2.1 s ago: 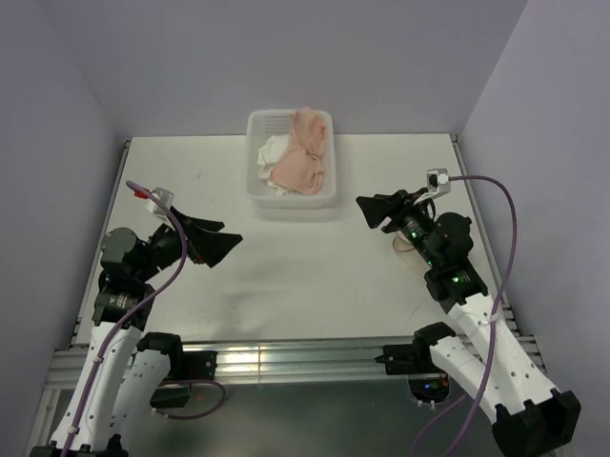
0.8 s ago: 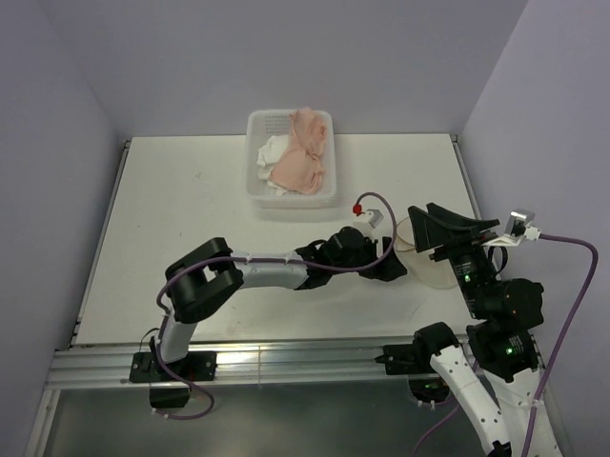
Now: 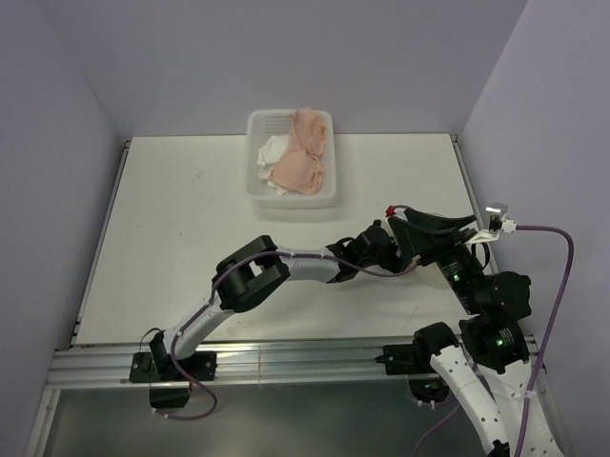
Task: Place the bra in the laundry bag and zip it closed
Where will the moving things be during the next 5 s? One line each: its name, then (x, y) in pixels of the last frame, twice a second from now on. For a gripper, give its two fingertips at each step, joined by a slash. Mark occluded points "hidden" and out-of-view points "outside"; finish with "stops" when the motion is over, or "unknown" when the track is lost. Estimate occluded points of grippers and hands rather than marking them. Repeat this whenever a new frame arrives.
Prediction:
white mesh laundry bag: (430, 252) (413, 253) (358, 258) (333, 263) (332, 265) (332, 265) (332, 264) (331, 263) (331, 266) (334, 274) (339, 272)
robot's left gripper: (391, 247)/(411, 261) (381, 252)/(381, 252) (326, 252)/(326, 252) (312, 274)/(313, 274) (306, 276)/(330, 282) (263, 239)/(285, 240) (206, 245)/(225, 238) (205, 251)/(224, 244) (224, 257)/(241, 252) (263, 263)/(282, 262) (294, 267)/(312, 266)
robot's right gripper: (390, 214)/(405, 208) (385, 213)/(398, 207) (365, 213)/(379, 213) (343, 244)/(351, 245) (330, 227)/(350, 225) (295, 246)/(314, 233) (281, 270)/(287, 261) (290, 266)/(292, 263) (288, 244)/(288, 244) (324, 229)/(324, 229) (346, 234)/(346, 234)

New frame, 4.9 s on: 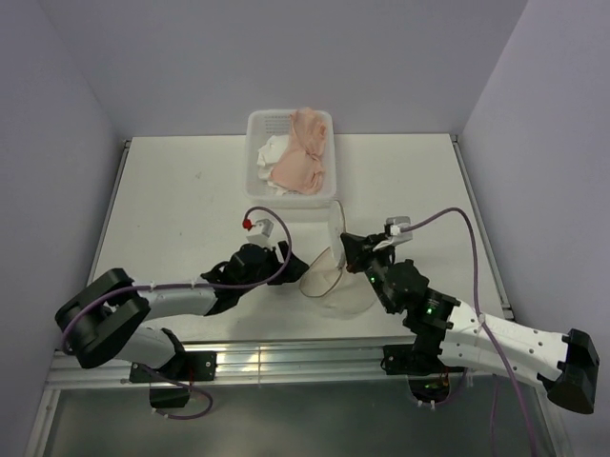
white mesh laundry bag: (338, 272) (341, 267) (331, 264) (302, 261) (299, 270) (299, 276) (298, 283) (301, 287) stops
robot's left gripper: (288, 267)/(307, 266) (304, 273)/(318, 273) (307, 258)/(307, 258) (268, 253)/(273, 253) (255, 268)/(267, 268) (258, 260)/(258, 260) (255, 263)/(265, 263) (247, 263)/(268, 263) (245, 237)/(270, 237) (282, 147)/(299, 145) (268, 127)/(286, 125)
robot's right gripper: (344, 233)/(344, 233) (359, 232)/(359, 232) (360, 232)/(360, 232) (343, 233)/(343, 233) (336, 237)/(336, 237) (345, 246)/(345, 246) (346, 262)/(350, 263) (345, 259)/(367, 263) (359, 254)/(366, 254) (355, 251)/(355, 251) (350, 251)/(351, 251)

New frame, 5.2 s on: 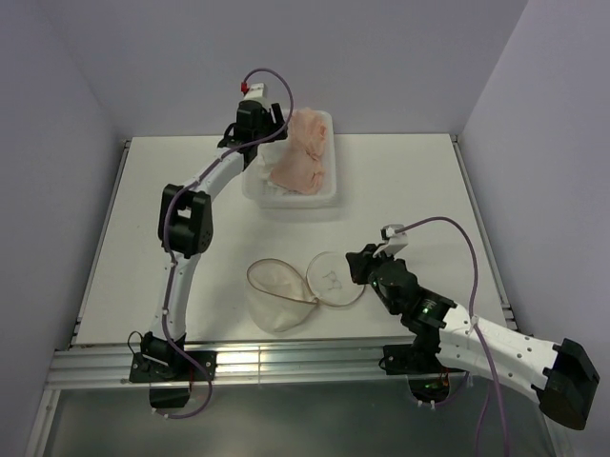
pink bra: (302, 155) (302, 155) (302, 155) (302, 155) (302, 155) (300, 150) (308, 121) (305, 130) (300, 194) (301, 222) (298, 225)
robot's left gripper: (268, 130)/(287, 128) (281, 129)/(298, 128) (289, 124)/(301, 123) (288, 121)/(303, 119) (293, 123)/(299, 122) (295, 128)/(295, 128) (299, 75)/(299, 75) (288, 94)/(288, 94) (277, 166)/(277, 166) (288, 189)/(288, 189) (285, 197)/(285, 197)
robot's right gripper: (348, 254)/(349, 253) (345, 256)/(346, 256) (343, 261)/(345, 261) (343, 258)/(345, 258) (342, 260)/(344, 259) (342, 256)/(343, 255) (334, 247)/(342, 245) (329, 207)/(349, 201) (327, 185)/(352, 166) (311, 214)/(324, 190) (307, 213)/(319, 192)

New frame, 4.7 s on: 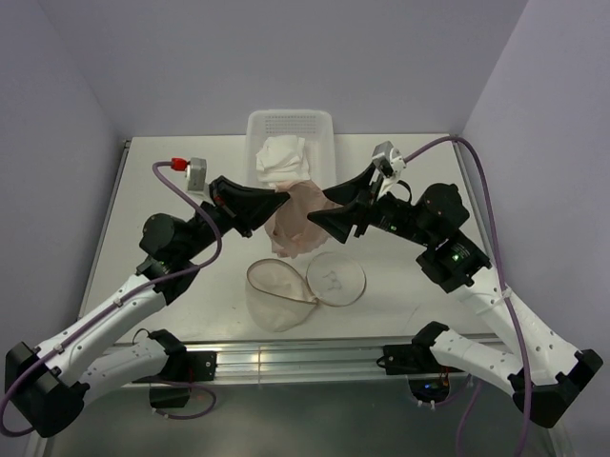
pink bra: (299, 218) (296, 232) (302, 238) (309, 227) (306, 239) (312, 243) (310, 242) (306, 269) (300, 277) (297, 271) (303, 265)
robot's left gripper: (287, 193)/(287, 193) (285, 200)/(285, 200) (284, 204)/(286, 207) (256, 211)/(273, 233) (262, 217)/(282, 239) (285, 243)/(288, 250) (290, 253)/(290, 253) (293, 254)/(293, 254) (296, 254)/(296, 254) (296, 250)/(296, 250) (285, 233)/(288, 245)
robot's right gripper: (308, 213)/(319, 192) (307, 214)/(323, 190) (312, 205)/(312, 205) (317, 196)/(317, 196) (315, 206)/(315, 206) (318, 200)/(318, 200) (317, 195)/(317, 194) (317, 200)/(332, 188) (315, 250)/(318, 218) (304, 260)/(306, 239) (303, 249)/(303, 249)

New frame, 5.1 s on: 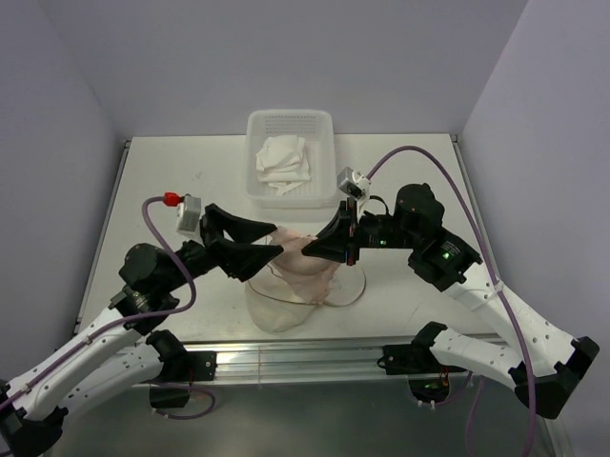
pink bra: (304, 264) (293, 242) (290, 246) (287, 256) (286, 262) (287, 264) (287, 267) (289, 269) (290, 281) (288, 287) (285, 287)
white mesh laundry bag: (300, 289) (300, 289) (300, 289) (300, 289) (300, 289) (301, 289) (303, 289) (299, 287) (292, 284) stops
robot's left gripper: (275, 225)/(282, 245) (233, 235)/(244, 236) (245, 270)/(260, 269) (250, 275)/(260, 274) (240, 271)/(254, 269) (248, 273)/(255, 272) (252, 273)/(255, 272) (254, 264)/(254, 264) (257, 258)/(257, 258) (264, 255)/(264, 255) (267, 261)/(267, 261)
robot's right gripper: (303, 248)/(303, 248) (298, 226)/(298, 226) (295, 230)/(295, 230) (293, 244)/(293, 244) (293, 249)/(293, 249) (294, 252)/(294, 252) (294, 256)/(294, 256) (296, 259)/(296, 259) (291, 274)/(291, 274) (282, 288)/(282, 288) (276, 271)/(276, 271)

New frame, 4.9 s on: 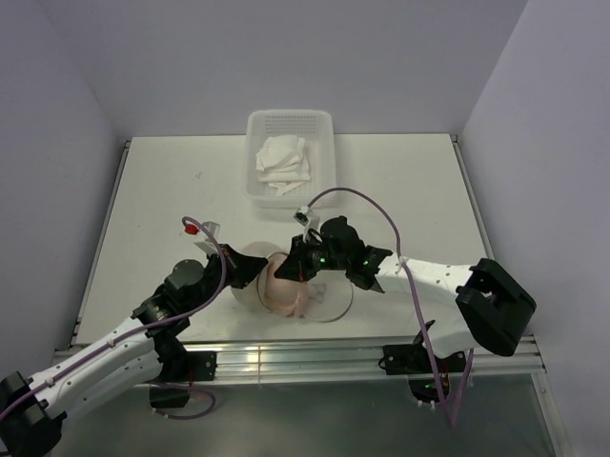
pink bra: (285, 288) (287, 280) (279, 279) (275, 278) (274, 277) (274, 277) (274, 275) (294, 253) (293, 257) (291, 253) (291, 280)
white mesh laundry bag: (289, 283) (298, 278) (292, 271) (291, 270) (291, 270) (291, 270) (293, 267) (312, 244) (308, 246) (308, 239) (299, 265)
robot's left gripper: (265, 259)/(265, 259) (277, 264)/(277, 264) (271, 272)/(271, 272) (263, 266)/(263, 266) (262, 267)/(262, 267) (262, 267)/(262, 267) (263, 263)/(263, 263) (259, 249)/(259, 249) (256, 242)/(256, 242) (260, 228)/(260, 228) (257, 260)/(261, 260)
robot's right gripper: (276, 273)/(276, 273) (286, 256)/(286, 256) (268, 261)/(268, 261) (271, 263)/(292, 263) (336, 249)/(341, 250) (345, 269)/(357, 270) (352, 263)/(352, 263) (363, 223)/(363, 223) (360, 220)/(360, 220) (356, 217)/(356, 217) (336, 246)/(336, 246)

